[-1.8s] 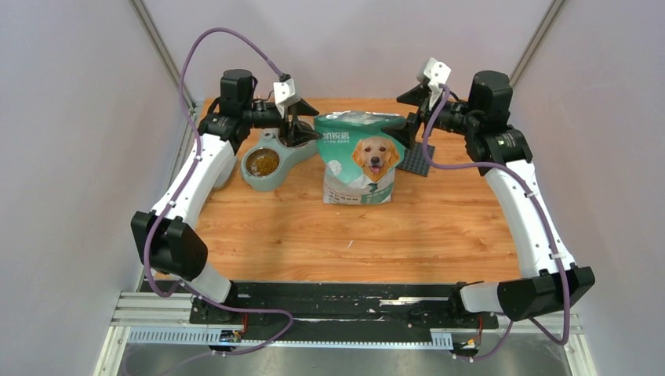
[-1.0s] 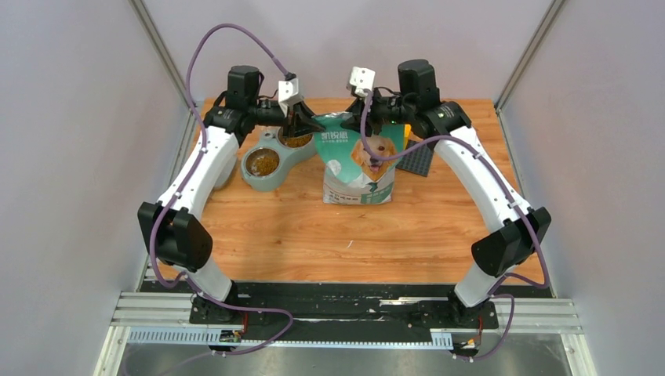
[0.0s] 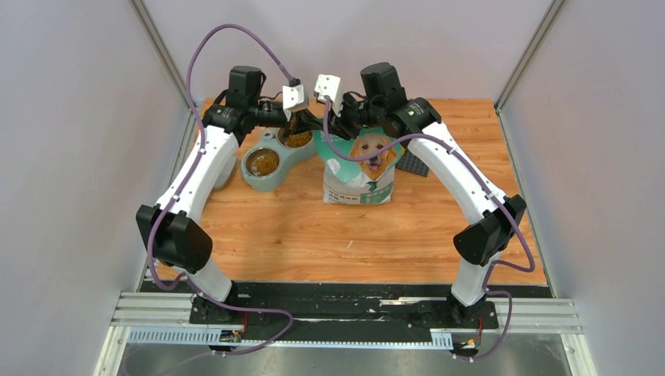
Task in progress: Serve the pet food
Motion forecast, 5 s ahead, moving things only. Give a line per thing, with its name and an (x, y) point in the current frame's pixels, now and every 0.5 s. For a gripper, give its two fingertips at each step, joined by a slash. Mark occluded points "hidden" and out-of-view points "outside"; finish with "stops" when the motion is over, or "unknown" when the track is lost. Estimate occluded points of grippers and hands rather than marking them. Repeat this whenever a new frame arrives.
robot's left gripper: (323, 127)/(323, 127) (321, 130)/(321, 130) (320, 132)/(320, 132) (319, 132)/(319, 132) (319, 132)/(319, 132) (317, 132)/(317, 132) (314, 131)/(314, 131) (310, 110)/(313, 129) (309, 117)/(311, 133) (312, 127)/(312, 127) (313, 128)/(313, 130)
robot's right gripper: (326, 130)/(328, 121) (334, 127)/(337, 119) (321, 132)/(323, 121) (322, 131)/(323, 129) (332, 131)/(332, 129) (377, 123)/(378, 121) (415, 117)/(416, 115) (384, 121)/(405, 84) (323, 124)/(332, 93) (324, 128)/(325, 117) (319, 129)/(319, 122)

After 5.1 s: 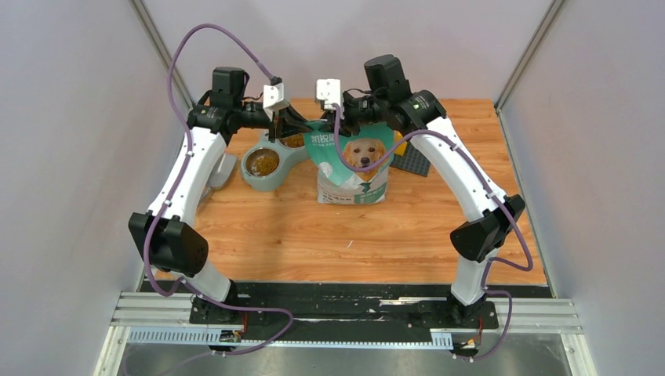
robot's right gripper: (319, 131)/(319, 123) (317, 135)/(317, 131) (317, 134)/(317, 132) (323, 132)/(323, 130) (357, 124)/(357, 122) (393, 118)/(394, 116) (399, 117)/(410, 91) (335, 130)/(336, 111) (318, 135)/(318, 126) (317, 131)/(317, 129) (322, 129)/(322, 128)

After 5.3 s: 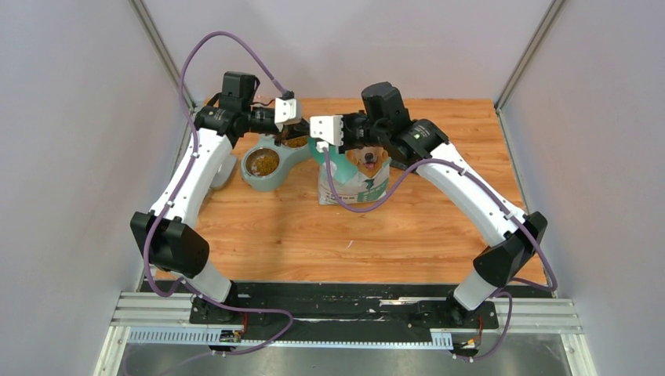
robot's left gripper: (316, 133)/(316, 133) (316, 134)/(316, 134) (315, 127)/(316, 137) (316, 119)/(318, 137) (315, 126)/(316, 134) (316, 132)/(316, 132) (314, 131)/(314, 131) (314, 132)/(314, 132) (312, 133)/(312, 133) (294, 110)/(303, 140) (225, 112)/(257, 116)
robot's right gripper: (333, 128)/(333, 127) (385, 115)/(386, 114) (411, 112)/(418, 97) (338, 138)/(341, 108) (321, 131)/(321, 123) (321, 131)/(321, 130) (329, 128)/(329, 127) (371, 118)/(371, 117) (410, 109)/(411, 107) (429, 107)/(440, 94) (466, 70)/(490, 69)

